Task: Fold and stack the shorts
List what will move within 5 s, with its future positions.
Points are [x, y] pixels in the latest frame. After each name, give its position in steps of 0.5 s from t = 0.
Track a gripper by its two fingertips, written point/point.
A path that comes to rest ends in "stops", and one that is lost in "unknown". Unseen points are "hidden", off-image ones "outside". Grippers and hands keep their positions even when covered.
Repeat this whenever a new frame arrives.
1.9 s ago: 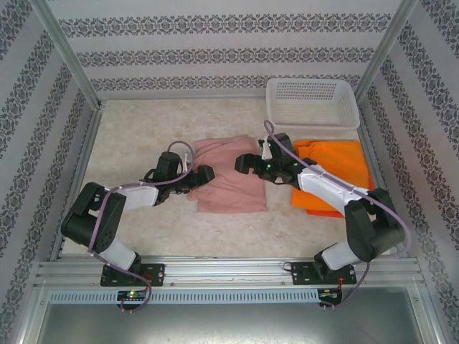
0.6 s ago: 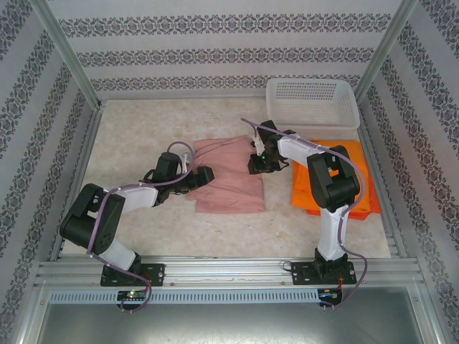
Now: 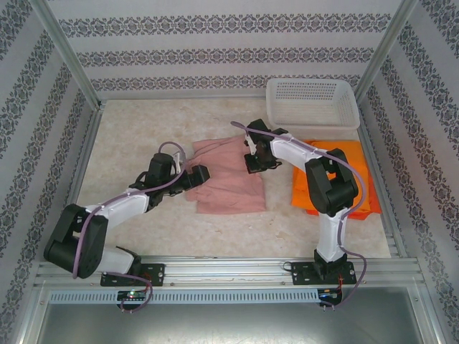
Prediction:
pink shorts: [228, 176] [227, 176] [227, 176] [224, 176] stops
robot's left gripper: [193, 181]/[209, 174] [193, 170]/[210, 163] [195, 163]/[211, 155] [194, 162]/[208, 153] [193, 162]/[207, 152] [188, 153]/[202, 144] [194, 179]/[209, 169] stops
robot's right gripper: [254, 170]/[254, 170] [253, 170]/[253, 170] [245, 163]/[261, 161] [222, 189]/[237, 188] [220, 208]/[236, 208] [232, 181]/[249, 181] [250, 169]/[265, 173] [245, 171]/[259, 177] [238, 170]/[250, 176] [237, 168]/[246, 174] [244, 169]/[244, 169]

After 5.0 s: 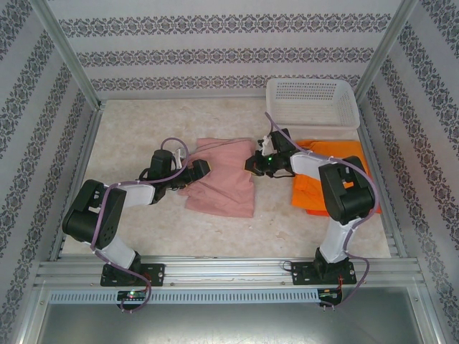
pink shorts: [222, 178] [222, 177] [222, 177] [222, 177] [230, 173] [243, 169] [297, 163] [311, 162] [325, 162] [330, 164] [328, 169]
robot's right gripper: [244, 169]/[244, 169] [240, 162]/[246, 166] [244, 172]/[254, 178] [237, 170]/[246, 177] [237, 173]/[238, 174] [257, 158]/[257, 158] [296, 144]/[297, 144] [316, 142]/[317, 142] [344, 143]/[345, 143] [362, 143]/[389, 145] [294, 131]/[309, 144]

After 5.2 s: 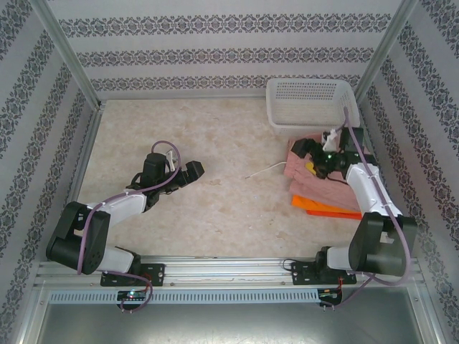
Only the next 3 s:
robot's left gripper: [188, 177]/[203, 169] [187, 177]/[203, 169] [153, 158]/[177, 154] [132, 161]/[159, 157] [121, 164]/[147, 158] [118, 170]/[143, 163] [125, 165]/[150, 161]
robot's right gripper: [292, 150]/[305, 164] [299, 159]/[308, 177] [305, 146]/[323, 153] [276, 136]/[295, 140] [276, 138]/[292, 145] [294, 160]/[316, 161] [297, 155]/[320, 156]

